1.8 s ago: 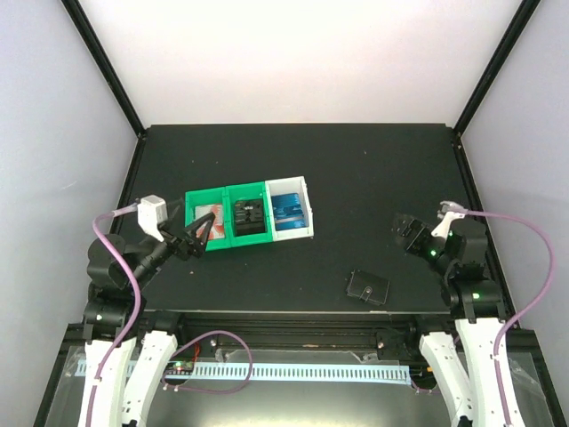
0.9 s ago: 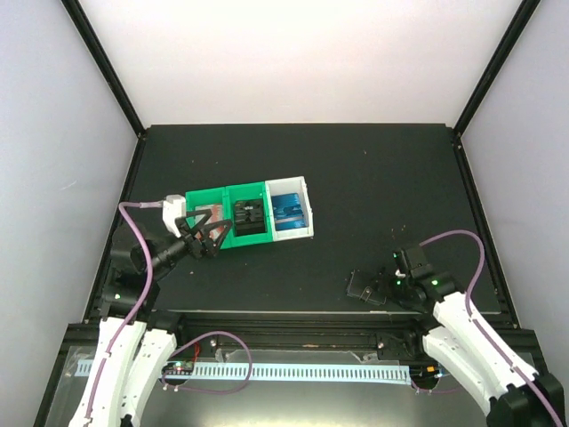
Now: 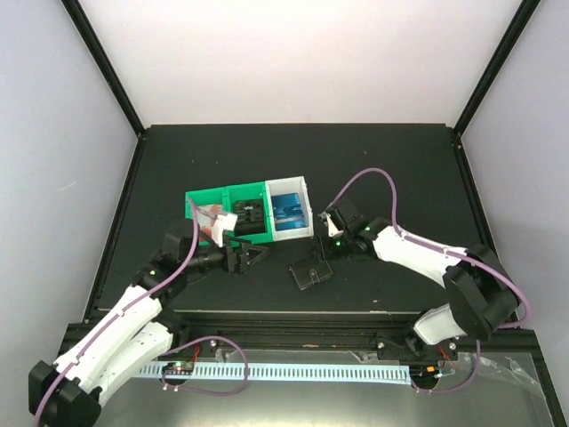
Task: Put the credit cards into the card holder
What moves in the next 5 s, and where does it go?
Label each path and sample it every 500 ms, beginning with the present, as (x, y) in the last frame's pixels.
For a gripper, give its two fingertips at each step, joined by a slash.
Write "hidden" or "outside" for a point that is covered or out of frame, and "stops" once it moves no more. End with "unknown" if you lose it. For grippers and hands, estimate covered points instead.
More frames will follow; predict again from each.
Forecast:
black card holder: (311, 272) (311, 272) (305, 266) (303, 261) (301, 258) (299, 258) (300, 258) (300, 258) (305, 259) (310, 261) (305, 264)
left gripper: (265, 248)/(268, 252) (287, 257)/(286, 264) (299, 261)/(296, 269) (298, 260)/(296, 268) (298, 258)/(295, 266) (297, 254)/(295, 263) (294, 256)/(293, 264) (294, 257)/(293, 265) (294, 258)/(294, 266) stops
right gripper: (317, 261)/(323, 258) (320, 274)/(325, 267) (314, 274)/(317, 267) (312, 267)/(314, 259) (309, 261)/(311, 253) (306, 261)/(308, 253) (298, 264)/(301, 255) (297, 265)/(299, 256) (301, 266)/(303, 258) stops

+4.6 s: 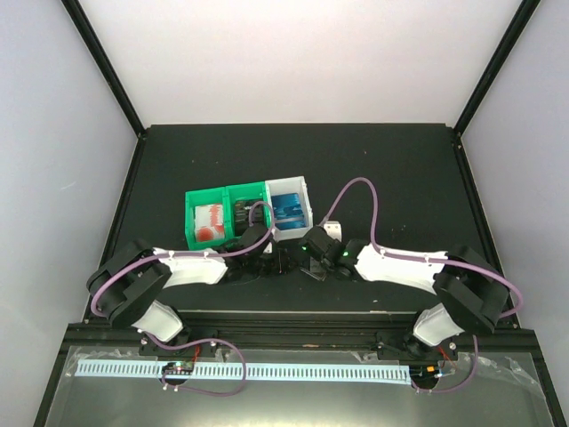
black card holder: (310, 262) (304, 264) (302, 264) (300, 265) stops
right gripper: (304, 268)/(307, 261) (304, 267)/(305, 258) (305, 266)/(306, 257) (304, 266)/(305, 258) (301, 270)/(300, 262) (297, 274)/(296, 266) (295, 276)/(293, 268) stops

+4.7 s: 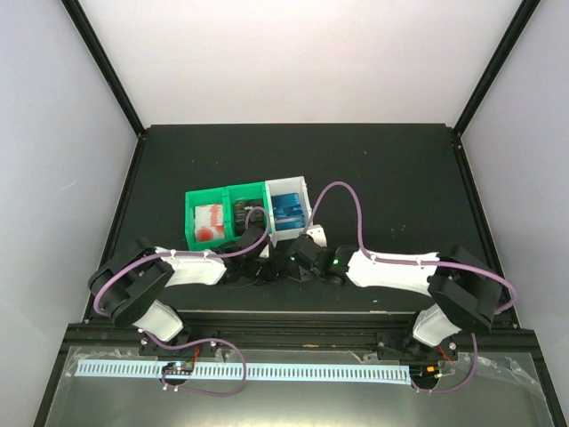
left gripper: (289, 266)/(289, 271) (288, 266)/(288, 271) (287, 266)/(287, 271) (287, 265)/(287, 271) (288, 265)/(288, 271) (288, 267)/(288, 272) (289, 267)/(289, 272) (289, 263)/(290, 270) (292, 256)/(292, 265) (298, 257)/(298, 266) (307, 257)/(305, 265)
right gripper: (294, 274)/(293, 266) (293, 276)/(291, 268) (293, 278)/(290, 270) (295, 277)/(292, 269) (300, 276)/(298, 268) (307, 275)/(305, 267) (311, 273)/(310, 266) (315, 271)/(314, 264) (318, 267)/(318, 260) stops

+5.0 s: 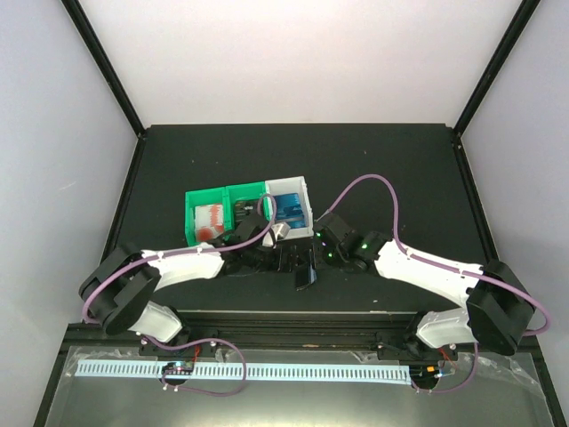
left gripper: (308, 256)/(306, 264) (310, 256)/(308, 265) (312, 257)/(309, 265) (314, 257)/(311, 265) (305, 260)/(303, 268) (296, 263)/(294, 271) (289, 266)/(287, 272) (283, 268)/(281, 274) (272, 259)/(271, 267) (247, 245)/(244, 251) (222, 231)/(216, 236)
right gripper: (319, 264)/(318, 257) (319, 264)/(319, 257) (320, 264)/(319, 257) (320, 264)/(319, 257) (321, 265)/(320, 258) (322, 267)/(322, 259) (325, 268)/(324, 260) (310, 267)/(308, 260) (288, 279)/(284, 272) (295, 268)/(292, 260) (302, 255)/(300, 247)

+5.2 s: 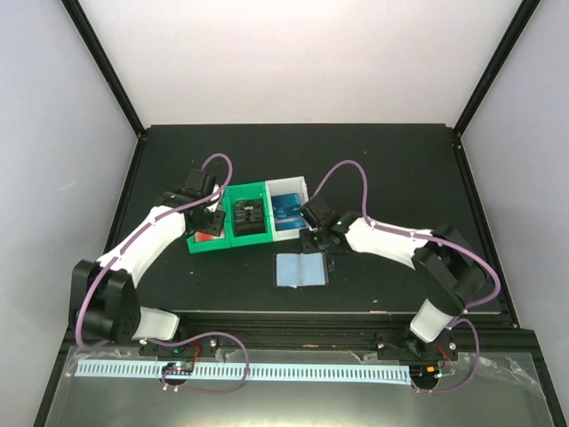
green and white card tray: (249, 214) (252, 209) (255, 205) (258, 200) stops
red and white credit cards: (209, 222) (213, 222) (217, 221) (221, 221) (221, 221) (223, 222) (227, 225) stops
left gripper: (214, 227)/(208, 231) (221, 224)/(214, 229) (228, 222)/(220, 227) (235, 219)/(225, 224) (235, 222)/(226, 228) (236, 224)/(227, 230) (237, 226)/(229, 231) (239, 228)/(231, 233) (240, 229)/(232, 234) stops
right gripper: (303, 251)/(301, 243) (307, 247)/(306, 239) (310, 243)/(310, 234) (314, 239)/(314, 230) (307, 238)/(307, 229) (302, 239)/(302, 229) stops

